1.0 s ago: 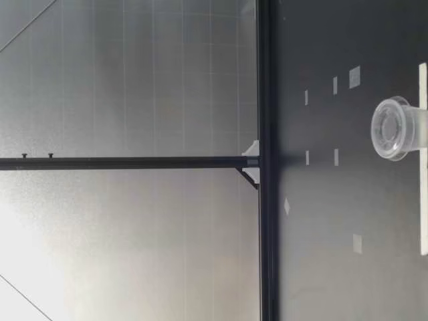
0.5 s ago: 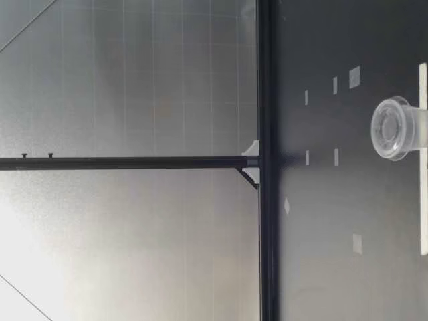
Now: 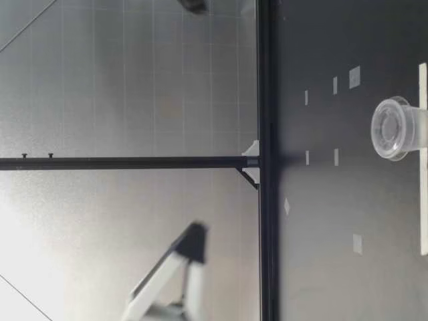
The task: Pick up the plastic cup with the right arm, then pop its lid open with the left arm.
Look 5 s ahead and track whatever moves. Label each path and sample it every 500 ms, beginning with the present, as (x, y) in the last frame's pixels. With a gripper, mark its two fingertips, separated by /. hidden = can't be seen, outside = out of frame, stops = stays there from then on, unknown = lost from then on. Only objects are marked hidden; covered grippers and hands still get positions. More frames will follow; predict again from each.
translucent plastic cup: (403, 128) (403, 128) (403, 128) (403, 129) (402, 129) (399, 130) (409, 134) (413, 128) (413, 129) (294, 115) (104, 67)
clear plastic lid: (391, 128) (391, 128) (391, 128) (391, 129) (390, 131) (388, 134) (406, 146) (410, 142) (411, 144) (282, 127) (80, 70)
left gripper: (202, 225)/(196, 223) (303, 154)/(298, 152) (349, 157)/(343, 153) (372, 154)/(365, 150) (387, 153)/(380, 149) (399, 154)/(392, 150) (401, 153)/(394, 149) (401, 153)/(394, 148) (401, 153)/(395, 149) (247, 175)/(242, 173) (89, 196)/(170, 185)
right gripper: (203, 9)/(195, 11) (341, 62)/(329, 74) (405, 83)/(384, 89) (422, 104)/(400, 102) (426, 121)/(405, 113) (427, 132)/(410, 123) (427, 135)/(411, 130) (427, 116)/(419, 119) (427, 118)/(421, 121) (326, 94)/(308, 99) (132, 63)/(136, 68)

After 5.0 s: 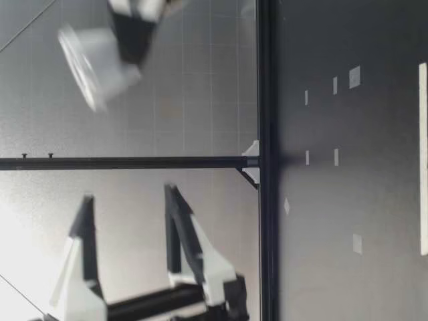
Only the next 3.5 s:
translucent plastic cup: (104, 67) (182, 126) (245, 100) (202, 97) (158, 94) (154, 95) (158, 97) (160, 99)
clear plastic lid: (80, 70) (160, 128) (209, 79) hidden hidden hidden hidden hidden
left gripper: (89, 196)/(170, 185) (76, 167)/(170, 160) (72, 173)/(163, 157) (118, 186)/(166, 175) (165, 199)/(170, 194) (178, 201)/(174, 197) (179, 201)/(175, 197) (186, 205)/(181, 197)
right gripper: (132, 63)/(136, 68) (211, 134)/(209, 133) (278, 100)/(267, 102) (231, 101)/(229, 106) (184, 102)/(191, 111) (178, 104)/(187, 113) (182, 105)/(191, 114) (184, 106)/(192, 116)

